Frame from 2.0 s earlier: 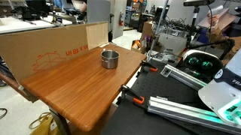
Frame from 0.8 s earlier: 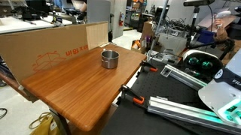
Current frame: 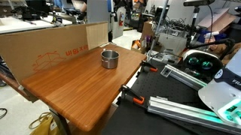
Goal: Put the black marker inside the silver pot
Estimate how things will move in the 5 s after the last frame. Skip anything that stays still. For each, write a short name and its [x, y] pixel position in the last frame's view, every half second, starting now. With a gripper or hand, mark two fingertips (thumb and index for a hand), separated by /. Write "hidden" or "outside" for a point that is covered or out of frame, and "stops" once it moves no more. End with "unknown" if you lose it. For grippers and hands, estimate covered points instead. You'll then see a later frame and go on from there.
operator's hand: [207, 37]/[211, 38] outside outside outside outside [220, 51]/[224, 50] [220, 49]/[224, 48] [220, 47]/[224, 47] stops
gripper: [129, 20]/[117, 22] [119, 30]/[106, 33] [114, 40]/[103, 45] [111, 43]/[101, 49] [108, 44]/[99, 50] [108, 45]/[99, 51] [106, 46]/[97, 51] [106, 46]/[97, 50] [110, 49]/[100, 54] [108, 51]/[103, 54] [107, 51]/[105, 52]

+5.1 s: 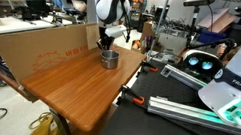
black marker with white barrel: [107, 53] [105, 50] [103, 45] [101, 42] [101, 40] [104, 41] [106, 42] [108, 46] [109, 50] [110, 54] [110, 55]
operator's hand: [220, 46]/[224, 46] [222, 41]/[226, 42] [224, 34]/[230, 36] [228, 29]/[233, 30] [232, 25]/[237, 27] [235, 24]/[239, 26] [235, 29]/[239, 30] [235, 29]/[239, 31] [236, 28]/[239, 30] [236, 27]/[239, 29] [233, 23]/[238, 24]
gripper: [107, 51]/[105, 52] [106, 48]/[103, 48] [105, 39]/[102, 39] [103, 35]/[101, 35] [104, 31]/[100, 31] [107, 33]/[103, 33] [109, 33]/[106, 33] [114, 36]/[111, 36] [118, 38]/[115, 39] [118, 33]/[109, 36] [118, 35]/[107, 39]

